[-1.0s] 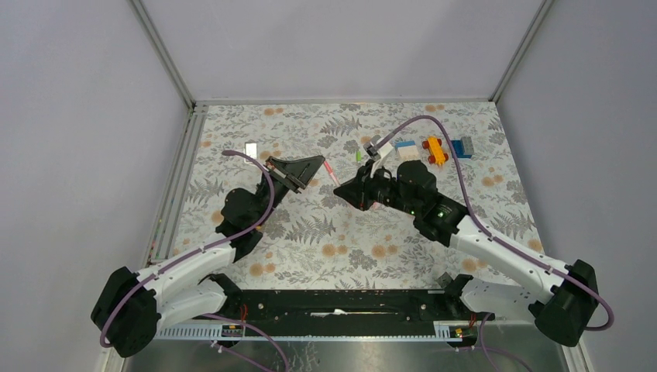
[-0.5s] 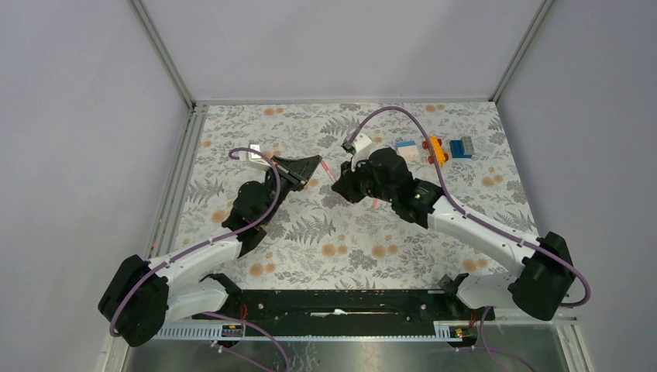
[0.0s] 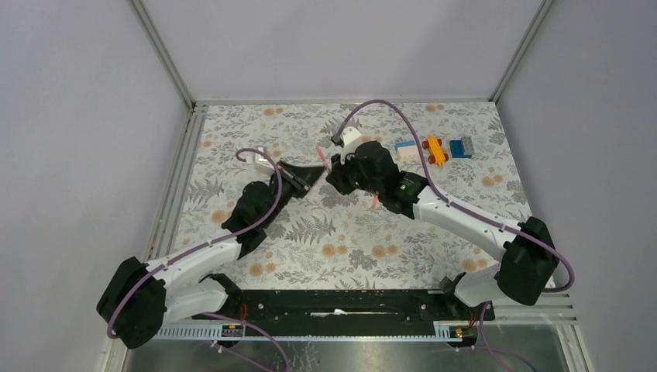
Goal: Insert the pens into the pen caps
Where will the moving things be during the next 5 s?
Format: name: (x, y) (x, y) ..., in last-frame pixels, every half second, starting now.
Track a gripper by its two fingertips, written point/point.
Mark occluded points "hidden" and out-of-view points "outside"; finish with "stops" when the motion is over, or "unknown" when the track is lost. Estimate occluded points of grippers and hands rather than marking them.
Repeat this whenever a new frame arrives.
pink pen: (327, 165) (326, 139) (343, 178) (341, 208) (341, 212) (340, 207) (339, 195) (343, 191) (363, 182) hidden hidden
robot's left gripper: (324, 167)/(324, 166) (325, 196)/(325, 196) (311, 185)/(320, 196) (325, 177)/(329, 190) (336, 184)/(336, 190) (335, 183)/(335, 184) (332, 174)/(333, 173) (333, 175)/(335, 174) (306, 188)/(327, 177) (279, 190)/(298, 168) (277, 191)/(293, 163)
robot's right gripper: (328, 177)/(330, 176) (322, 150)/(324, 148) (339, 190)/(340, 188) (338, 220)/(339, 218) (337, 222)/(337, 220) (337, 216)/(337, 214) (339, 201)/(341, 200) (345, 201)/(347, 200) (364, 195)/(366, 195) (348, 202)/(350, 201) (339, 200)/(345, 198)

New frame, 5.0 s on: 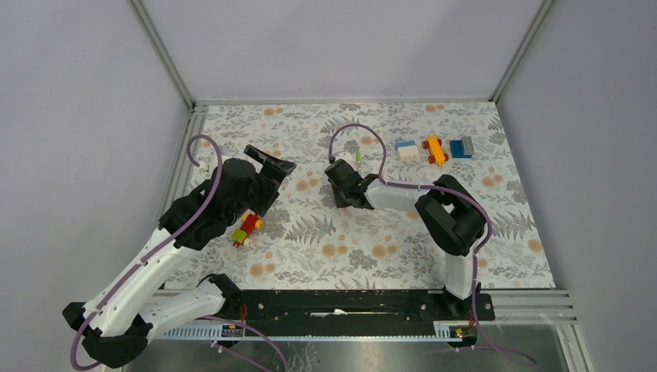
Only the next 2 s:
robot's left gripper: (277, 192)/(293, 164) (277, 192)/(292, 164) (272, 189)/(285, 159) (251, 199)/(266, 173) (227, 202)/(246, 178)
robot's right gripper: (340, 200)/(346, 198) (339, 197)/(348, 195) (340, 197)/(351, 195) (338, 185)/(365, 179) (365, 184)/(392, 180)

